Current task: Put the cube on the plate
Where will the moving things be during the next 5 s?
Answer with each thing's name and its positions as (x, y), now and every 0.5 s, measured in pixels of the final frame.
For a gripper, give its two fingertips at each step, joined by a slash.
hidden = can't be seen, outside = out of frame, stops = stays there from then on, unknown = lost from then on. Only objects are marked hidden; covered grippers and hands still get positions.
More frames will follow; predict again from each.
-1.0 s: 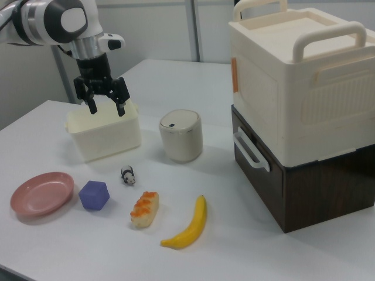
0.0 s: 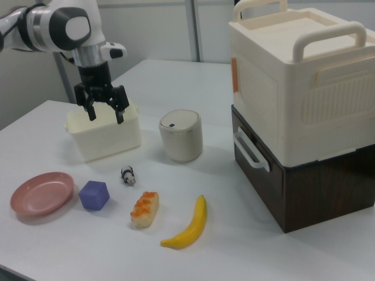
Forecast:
purple cube: (94, 196) (94, 196) (94, 196) (94, 196) (94, 195) (84, 190) (75, 184) (64, 183) (52, 185) (40, 186) (39, 186)
black robot gripper: (93, 119)/(121, 123) (88, 139)/(115, 142) (83, 158)/(110, 161) (79, 175)/(106, 178) (79, 186)/(105, 189) (71, 182)/(94, 185) (63, 178)/(84, 181) (53, 174)/(74, 176) (40, 169)/(64, 171) (28, 165)/(55, 165) (71, 133)/(95, 136)

